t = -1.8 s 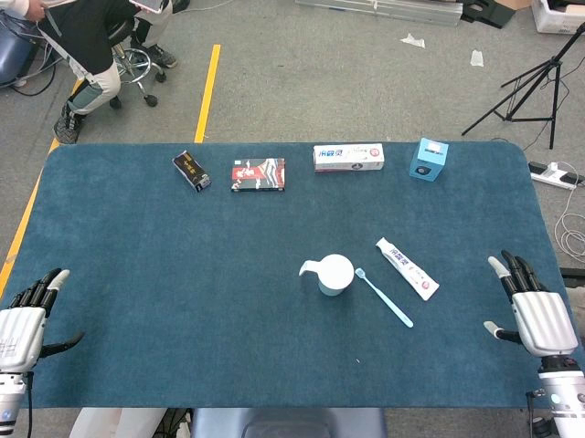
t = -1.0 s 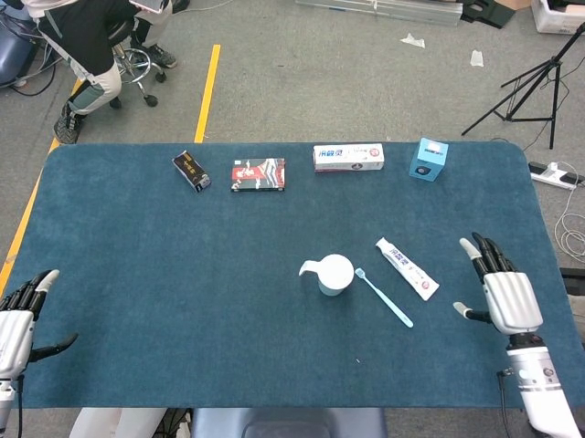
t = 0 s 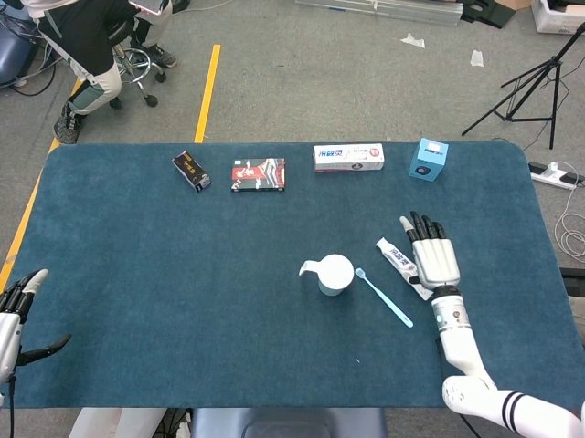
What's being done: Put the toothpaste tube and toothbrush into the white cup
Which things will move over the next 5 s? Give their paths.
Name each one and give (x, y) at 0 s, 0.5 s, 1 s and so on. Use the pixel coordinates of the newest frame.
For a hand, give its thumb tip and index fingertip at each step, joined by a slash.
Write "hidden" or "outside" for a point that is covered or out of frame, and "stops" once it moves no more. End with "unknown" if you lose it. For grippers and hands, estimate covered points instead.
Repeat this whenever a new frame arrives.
white toothpaste tube: (409, 269) (409, 269) (412, 265) (414, 262) (415, 261) (415, 261) (415, 261) (415, 261) (416, 262) (412, 259) (404, 252)
right robot hand: (405, 274)/(401, 218) (397, 278)/(393, 223) (408, 275)/(404, 221) (420, 270)/(416, 215) (416, 273)/(410, 219) (406, 274)/(400, 229) (400, 273)/(397, 240) (396, 271)/(395, 248) (395, 270)/(394, 252) (393, 266)/(392, 250) (390, 260)/(391, 243)

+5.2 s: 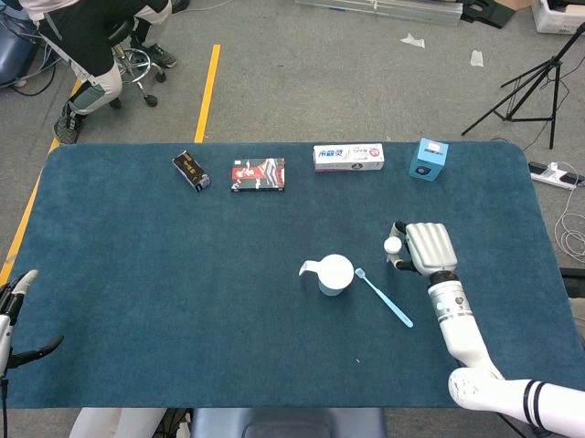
white toothpaste tube: (400, 248) (387, 245) (365, 245) (352, 255) (342, 263) (341, 266) (338, 269) (335, 271) (332, 272) stops
left robot hand: (63, 337)/(37, 271) (62, 337)/(36, 271) (61, 338)/(35, 271) (61, 338)/(34, 271) (59, 338)/(30, 271) (57, 338)/(28, 271) stops
right robot hand: (389, 255)/(392, 238) (381, 253)/(383, 235) (368, 260)/(366, 238) (354, 272)/(353, 248) (345, 277)/(343, 254) (342, 278)/(340, 256) (339, 279)/(337, 258) (334, 280)/(332, 258) (329, 278)/(327, 257) (327, 278)/(321, 252) (329, 278)/(319, 237)

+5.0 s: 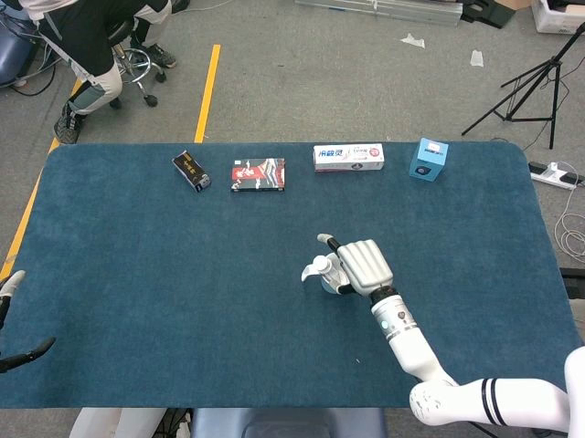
right robot hand: (329, 278)/(319, 237) (356, 292)/(341, 243) (404, 317)/(388, 286) (409, 322)/(396, 299) (405, 327)/(393, 310) (409, 325)/(397, 307) (421, 313)/(409, 291) (417, 309)/(405, 284) (398, 308)/(389, 287) (391, 310)/(384, 291) (386, 311)/(380, 294)

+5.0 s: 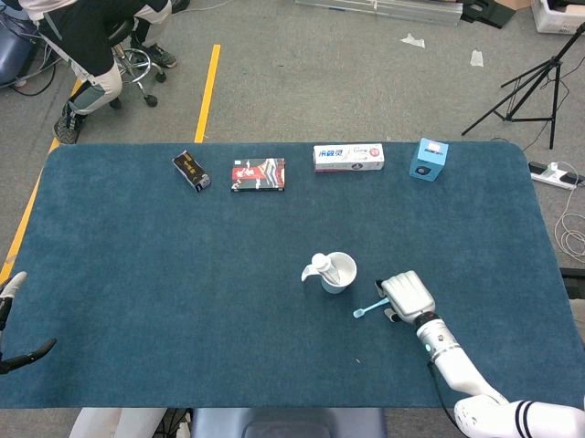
light blue toothbrush: (388, 299) (388, 299) (388, 299) (388, 299) (388, 304) (385, 304) (378, 302) (364, 306) (354, 300) (349, 283) (346, 270)
right robot hand: (386, 311)/(380, 294) (382, 309)/(378, 295) (381, 308)/(377, 295) (381, 308)/(379, 298) (381, 308)/(381, 300) (378, 309)/(378, 300) (370, 308)/(372, 299) (355, 312)/(357, 303) (344, 307)/(348, 298) (342, 289)/(348, 279) (346, 275)/(349, 264)

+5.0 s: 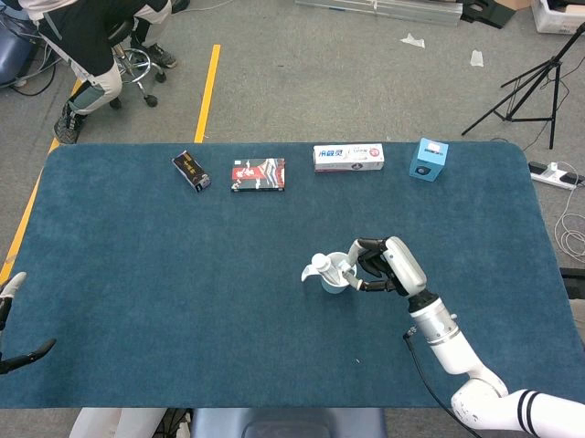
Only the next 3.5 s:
light blue toothbrush: (346, 270) (345, 264) (345, 266) (345, 266) (348, 270) (343, 278) (339, 282) (339, 282)
right robot hand: (346, 275)/(349, 264) (344, 268)/(347, 256) (344, 268)/(347, 256) (346, 268)/(350, 256) (349, 270)/(353, 257) (356, 277)/(355, 255) (382, 281)/(378, 247) (452, 291)/(452, 247)

